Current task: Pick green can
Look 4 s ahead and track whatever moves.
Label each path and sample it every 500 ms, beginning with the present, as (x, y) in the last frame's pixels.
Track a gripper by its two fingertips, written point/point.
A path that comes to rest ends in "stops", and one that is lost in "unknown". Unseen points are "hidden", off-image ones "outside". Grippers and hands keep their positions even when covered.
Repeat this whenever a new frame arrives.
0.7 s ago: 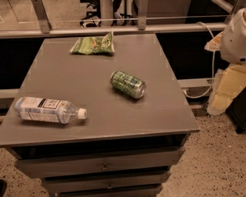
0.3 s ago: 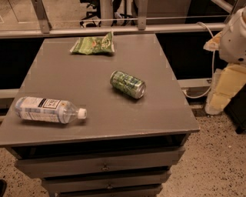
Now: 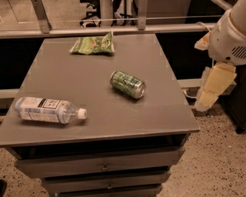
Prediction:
green can: (128, 85) (128, 85) (128, 85) (128, 85) (128, 85) (128, 83) (126, 79) (122, 71) (118, 54)
robot gripper: (200, 109)/(198, 101) (163, 102)/(161, 93) (143, 99)/(142, 88) (131, 98)/(133, 86) (120, 97)/(124, 83) (116, 90)/(121, 80) (113, 85)/(118, 75) (110, 76)/(113, 65) (106, 57)/(107, 45)

